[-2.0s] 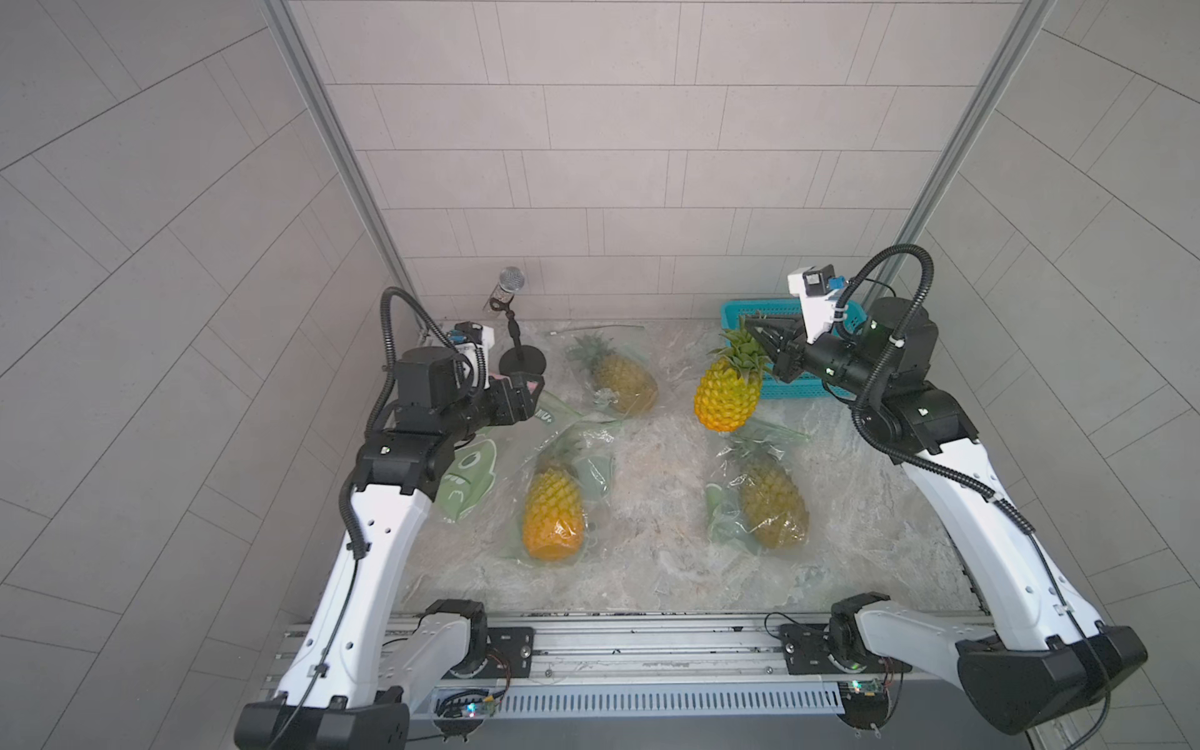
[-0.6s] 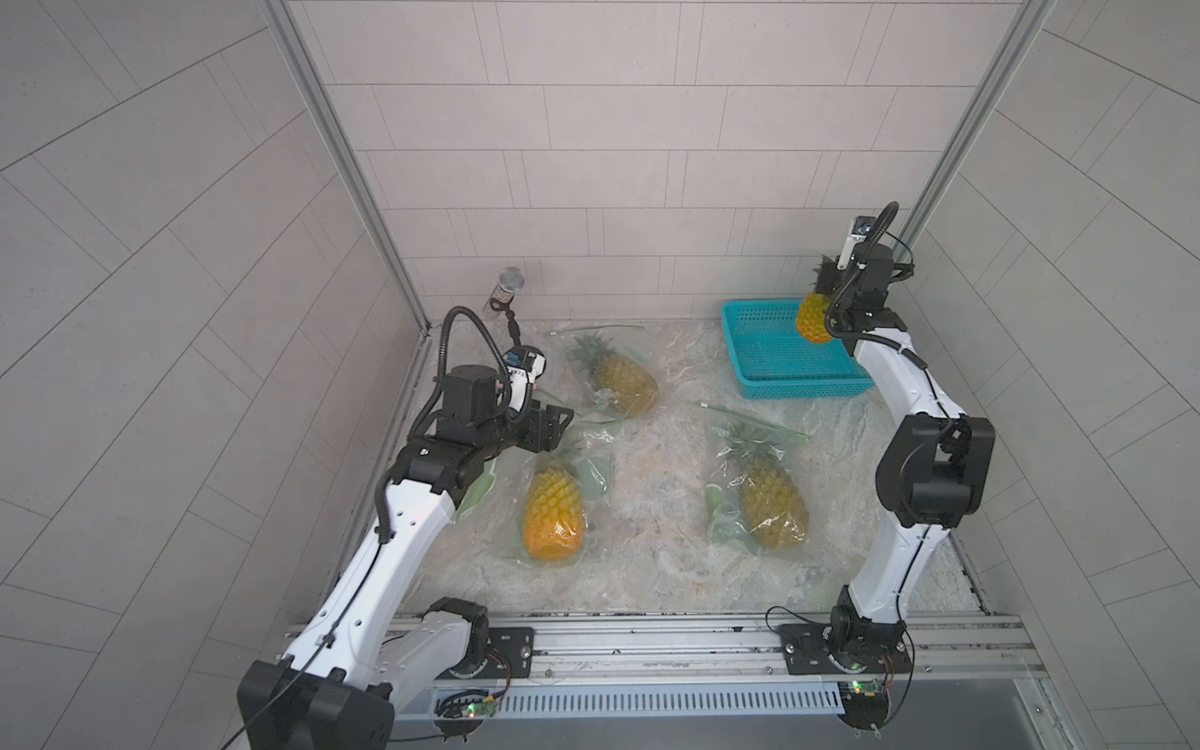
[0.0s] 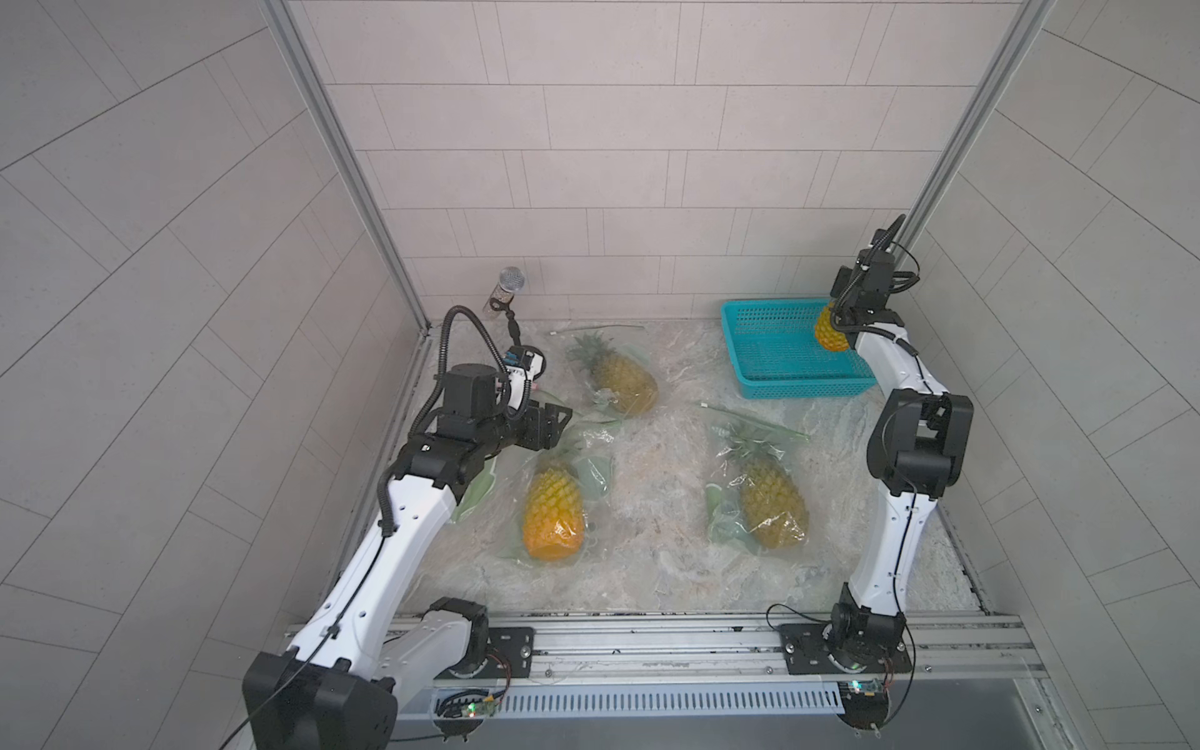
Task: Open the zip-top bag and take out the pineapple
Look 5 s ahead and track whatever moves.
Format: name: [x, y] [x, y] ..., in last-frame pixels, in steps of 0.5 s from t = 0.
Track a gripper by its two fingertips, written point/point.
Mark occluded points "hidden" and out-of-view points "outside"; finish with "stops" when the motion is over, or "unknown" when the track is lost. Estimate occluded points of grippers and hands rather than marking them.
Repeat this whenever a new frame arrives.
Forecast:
yellow-orange pineapple: [555, 501] [555, 501] [555, 501] [555, 501] [555, 501] [555, 501] [555, 501] [562, 502] [569, 503] [576, 507] [594, 503]
clear zip-top bag with green zipper: [563, 493] [563, 493] [563, 493] [563, 493] [563, 493] [563, 493] [563, 493] [569, 494] [576, 496] [586, 497] [602, 490]
left gripper: [572, 411]/[559, 407] [572, 411]/[559, 407] [572, 411]/[559, 407] [572, 412]/[559, 408] [564, 431]/[549, 426] [572, 463]/[551, 459] [570, 471]/[559, 469] [580, 469]/[573, 467] [591, 467]/[587, 465] [601, 465]/[598, 464] [606, 462]/[603, 459]
right gripper: [838, 279]/[844, 276] [837, 287]/[842, 283] [835, 289]/[843, 285] [836, 287]/[853, 280] [831, 292]/[849, 285] [797, 347]/[810, 332] [780, 371]/[791, 356] [769, 376]/[777, 361] [753, 383]/[757, 368] [704, 396]/[711, 385] [674, 417]/[682, 405]

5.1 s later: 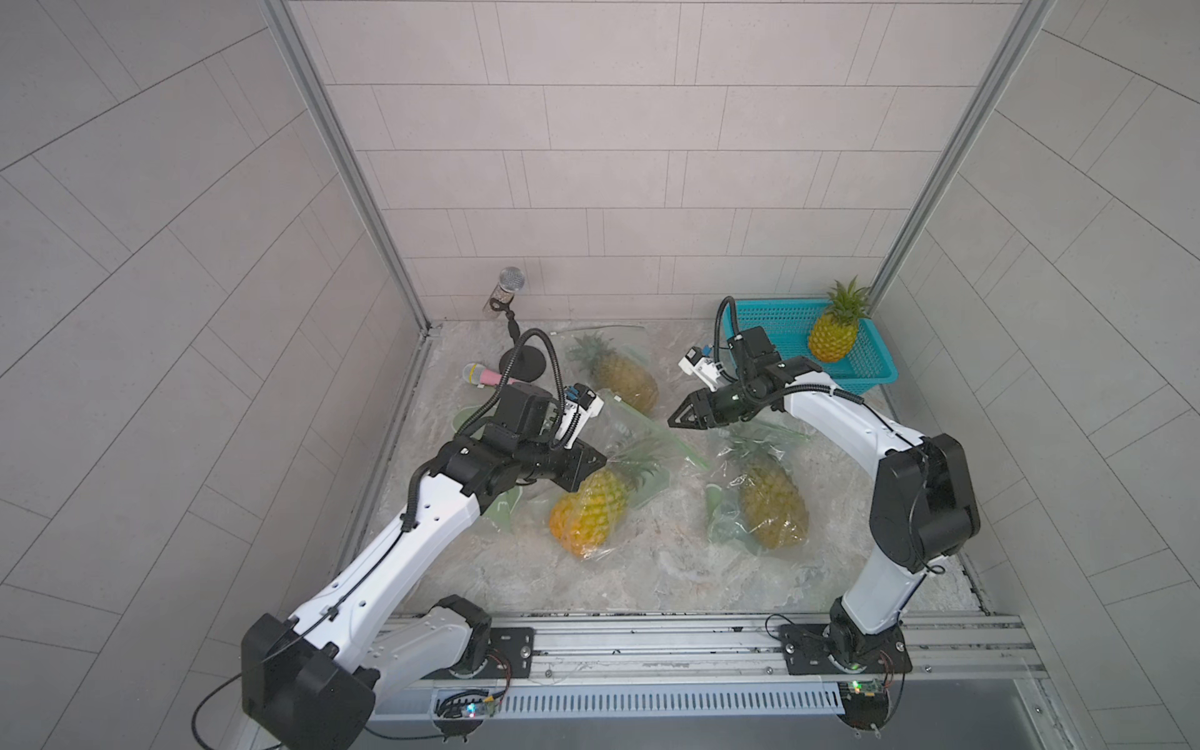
yellow-orange pineapple: [600, 501] [600, 501] [600, 499] [605, 489] [622, 477] [640, 471] [649, 484] [647, 484] [647, 484] [643, 486] [637, 487]
clear zip-top bag with green zipper: [607, 487] [607, 487] [607, 485] [615, 469] [632, 455] [648, 450] [652, 463] [651, 465] [650, 465] [647, 469] [643, 472]
left gripper: [607, 461]/[604, 457] [607, 460]/[604, 456] [607, 459]/[604, 456] [607, 449]/[598, 442] [592, 424]/[579, 417] [576, 400]/[561, 391] [578, 396]/[563, 375] [586, 400]/[575, 376] [594, 411]/[587, 389] [593, 413]/[591, 409] [594, 424]/[592, 420]
right gripper: [668, 424]/[677, 411] [659, 434]/[668, 420] [658, 437]/[663, 430] [663, 421]/[666, 417] [668, 415]/[670, 412] [672, 420]/[674, 417] [673, 435]/[675, 432] [672, 439]/[673, 436] [671, 441]/[673, 437] [671, 441]/[672, 434] [663, 442]/[662, 422]

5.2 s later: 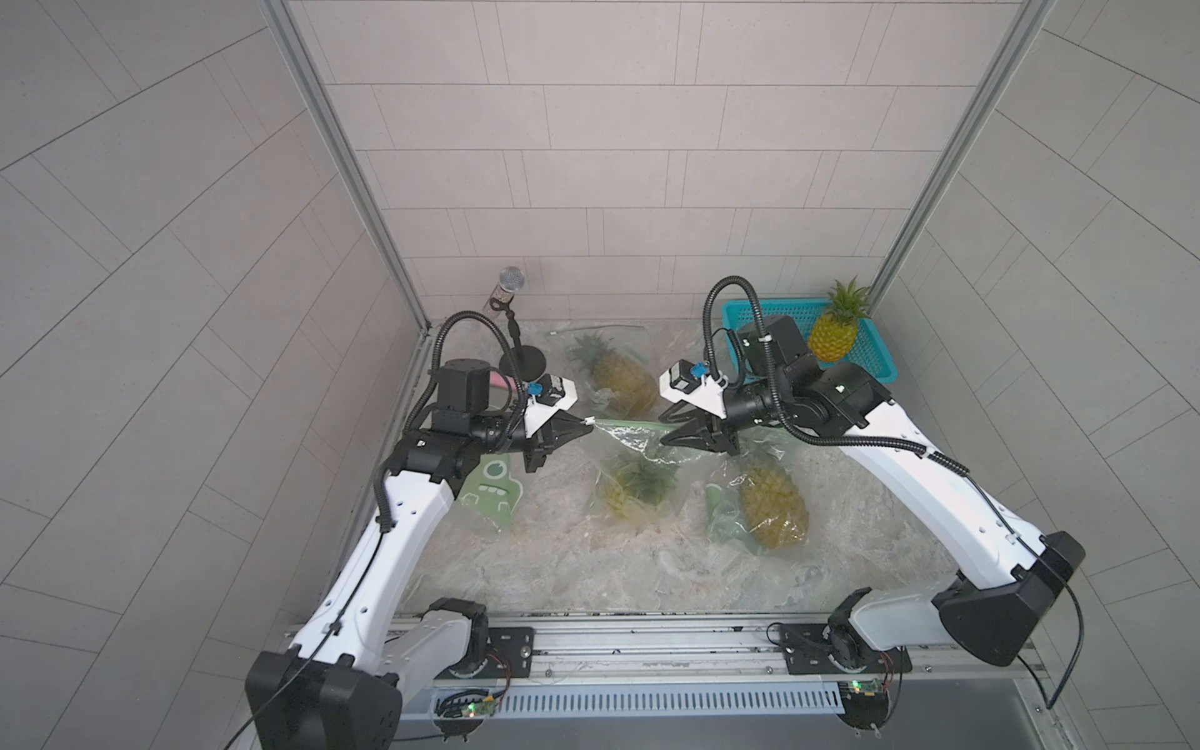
right gripper: [660, 442]/[658, 418] [609, 437]/[607, 407] [587, 432]/[584, 407] [581, 430]/[579, 416] [582, 429]/[582, 422] [586, 429]/[588, 424] [607, 425]/[608, 421] [629, 424]/[631, 420] [652, 424]/[654, 420] [671, 423]/[673, 419] [690, 422]/[692, 418]

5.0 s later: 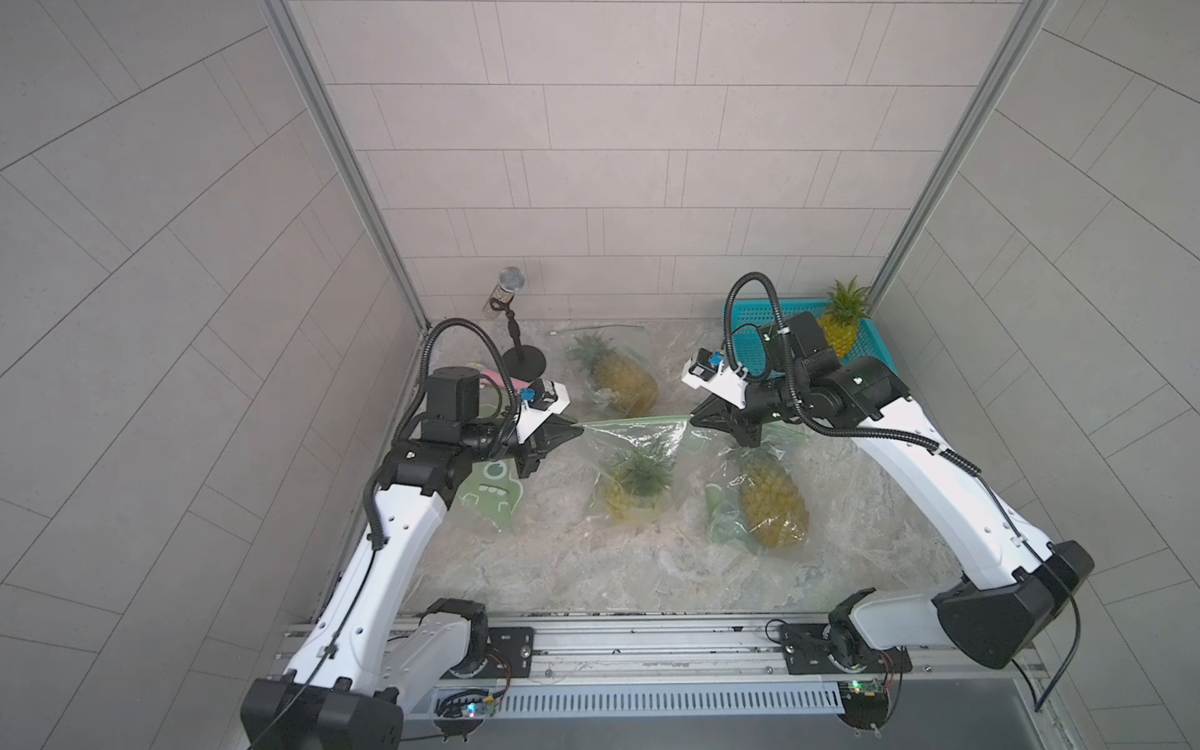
right gripper: [690, 422]/[692, 418] [705, 422]/[707, 418] [715, 421]/[717, 417] [718, 422]/[720, 418] [710, 426]/[712, 418] [691, 426]/[693, 413] [671, 426]/[673, 408] [651, 430]/[653, 411] [637, 444]/[639, 422] [632, 453]/[634, 432] [641, 444]/[643, 429]

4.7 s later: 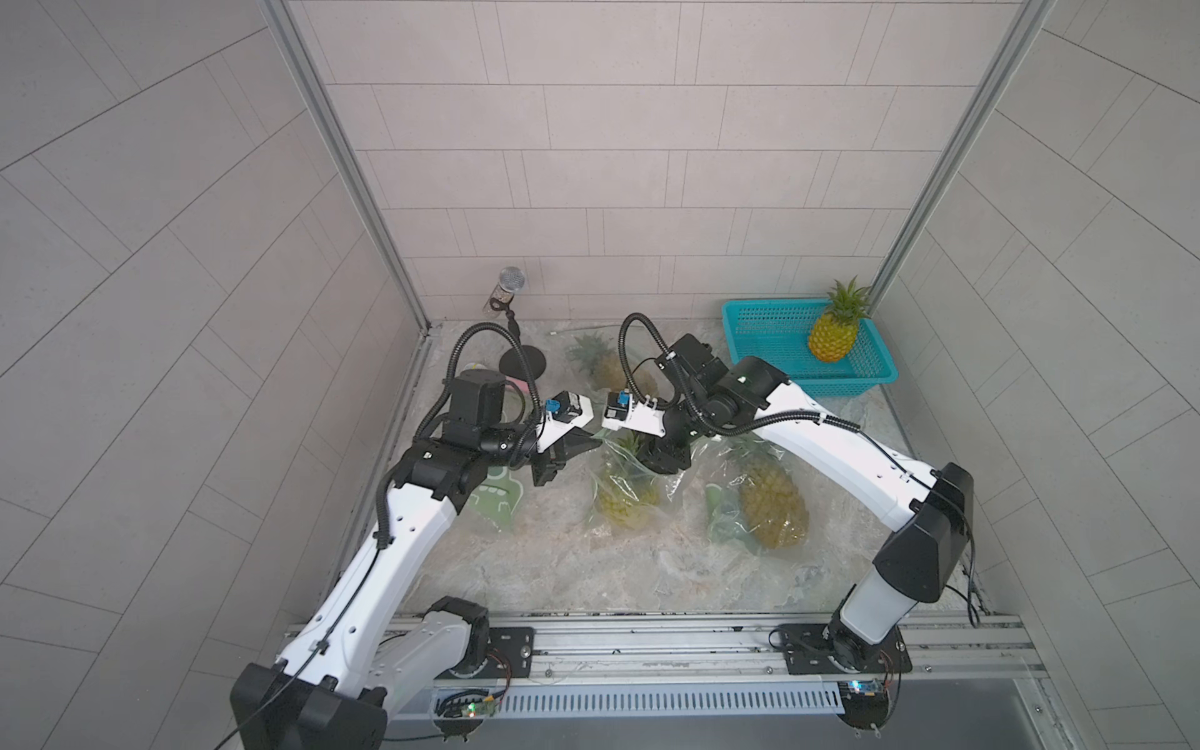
yellow-orange pineapple: [628, 484] [632, 471] [637, 458] [635, 423] [633, 396] [631, 392] [630, 392] [634, 390] [638, 387] [643, 383] [649, 380]
clear zip-top bag with green zipper: [634, 471] [636, 460] [639, 448] [633, 413] [628, 384] [628, 379] [628, 377] [628, 376] [623, 378] [611, 384] [603, 386]
left gripper: [604, 442]/[602, 439] [586, 419]/[578, 414] [568, 395]/[554, 389] [553, 390]/[537, 384] [547, 391]/[530, 384] [558, 389]/[539, 382] [568, 382]/[549, 377] [560, 391]/[551, 386] [548, 402]/[545, 398] [535, 412]/[532, 408] [526, 410]/[522, 407]
right gripper: [632, 454]/[634, 437] [647, 437]/[649, 424] [663, 420]/[664, 411] [671, 391]/[673, 383] [675, 367]/[677, 359] [675, 360]/[677, 352] [673, 360]/[675, 352] [673, 359]/[675, 352] [675, 358]/[677, 352] [682, 356]/[684, 351] [692, 352]/[694, 347]

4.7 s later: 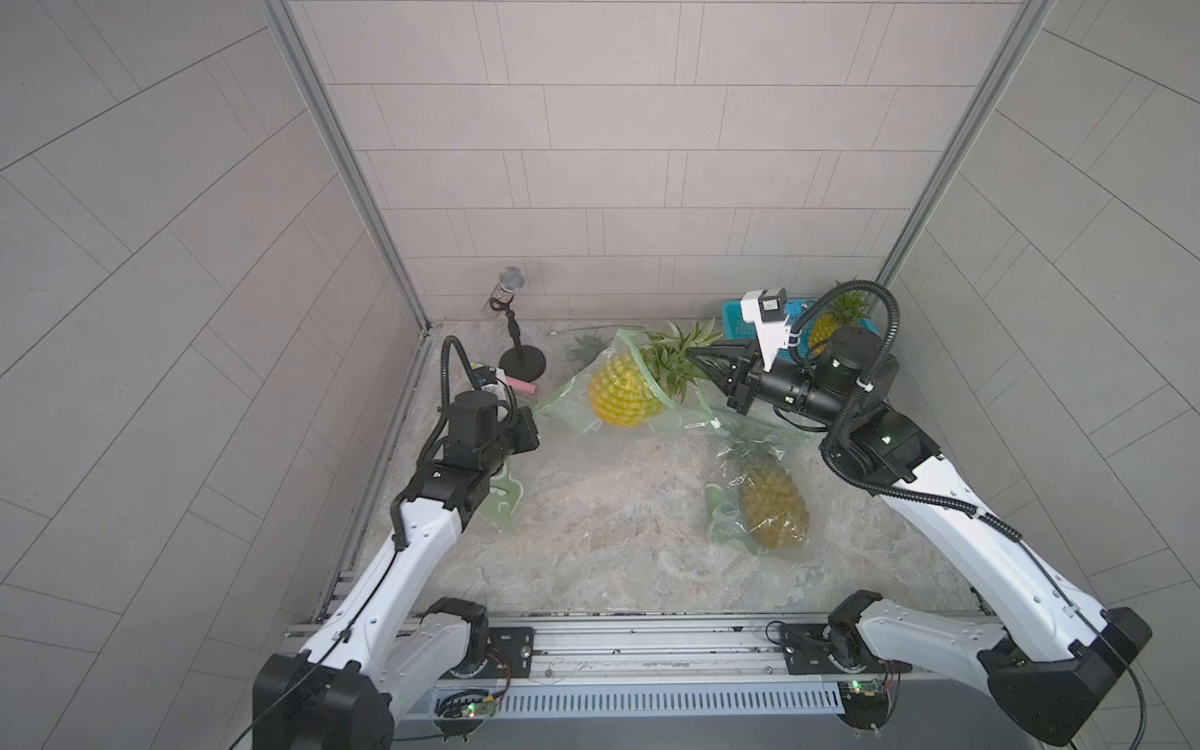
yellow-orange pineapple: [645, 382] [651, 378] [657, 375] [660, 377] [662, 377] [656, 381] [659, 381] [661, 382] [666, 382] [676, 380] [692, 376]
clear zip-top bag with green zipper: [607, 386] [600, 386] [593, 385] [583, 390] [579, 394] [581, 399] [580, 401] [580, 403] [576, 407] [569, 418] [563, 433]
left gripper: [532, 412]/[529, 409] [522, 408]/[518, 406] [511, 407]/[507, 405] [506, 409]/[503, 407] [504, 411]/[501, 409] [514, 414]/[510, 412] [509, 414]/[505, 412] [504, 414]/[500, 412] [498, 415]/[495, 413] [492, 417]/[488, 415] [486, 419]/[482, 417]
right gripper: [686, 354]/[688, 349] [696, 351]/[697, 346] [700, 351]/[702, 345] [705, 352]/[707, 347] [709, 352]/[711, 347] [698, 352]/[699, 347] [702, 354]/[704, 349] [706, 356]/[708, 350] [712, 356]/[714, 350] [721, 354]/[723, 348] [734, 352]/[736, 346]

